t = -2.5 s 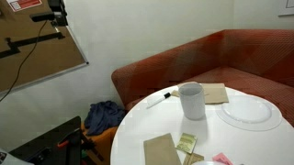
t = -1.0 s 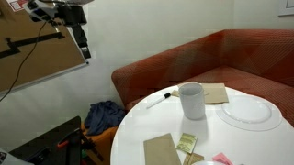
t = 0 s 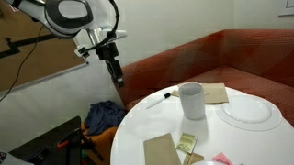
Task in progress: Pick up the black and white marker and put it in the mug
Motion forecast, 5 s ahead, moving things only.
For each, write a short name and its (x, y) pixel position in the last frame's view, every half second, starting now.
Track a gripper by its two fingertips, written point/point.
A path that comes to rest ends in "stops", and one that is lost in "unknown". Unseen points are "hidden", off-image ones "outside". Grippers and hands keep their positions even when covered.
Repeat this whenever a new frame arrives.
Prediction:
black and white marker: (158, 100) (158, 100) (158, 100) (158, 100) (158, 100) (158, 100) (158, 100) (159, 100) (159, 100) (159, 97) (160, 93)
gripper: (122, 86)/(117, 82) (134, 96)/(127, 91) (140, 103)/(133, 97) (148, 104)/(140, 98) (154, 101)/(146, 96) (158, 102)/(151, 97) (160, 103)/(153, 98) (161, 105)/(154, 99) (159, 105)/(156, 102) (157, 103)/(156, 102) (159, 100)/(158, 98)

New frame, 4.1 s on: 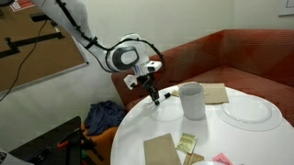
black and white marker: (159, 100) (160, 96) (160, 92) (159, 82) (153, 70) (156, 62) (161, 55) (167, 49) (168, 48) (169, 47) (171, 49)
gripper: (158, 104)/(156, 102) (158, 103)/(156, 102) (159, 97)/(157, 96) (158, 85)/(156, 84) (151, 74)/(150, 73) (152, 62)/(151, 63) (158, 58)/(158, 59) (163, 54)/(164, 55) (165, 55)/(166, 54) (166, 55)/(168, 54) (168, 57)/(171, 56)

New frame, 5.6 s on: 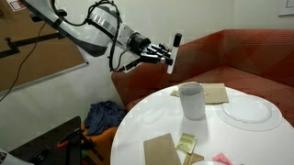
black and white marker: (174, 54) (175, 56) (175, 54) (178, 57) (183, 58) (187, 66) (187, 74) (188, 79) (189, 81) (190, 80) (192, 86)
gripper: (172, 63)/(175, 61) (173, 66)/(176, 64) (174, 63)/(178, 61) (177, 71)/(180, 68) (184, 66)/(187, 63) (187, 77)/(190, 74) (187, 83)/(190, 80) (187, 88)/(190, 86) (184, 94)/(191, 87) (179, 96)/(191, 84) (180, 96)/(192, 84)

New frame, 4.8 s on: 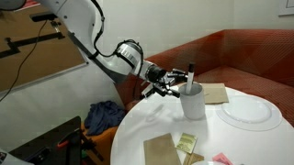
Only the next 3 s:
black and white marker: (190, 79) (194, 96) (194, 99) stops
gripper: (180, 96)/(192, 84) (179, 95)/(191, 83) (180, 93)/(191, 81) (180, 83)/(191, 71) (167, 70)/(182, 59) (158, 50)/(174, 41) (155, 45)/(171, 35)

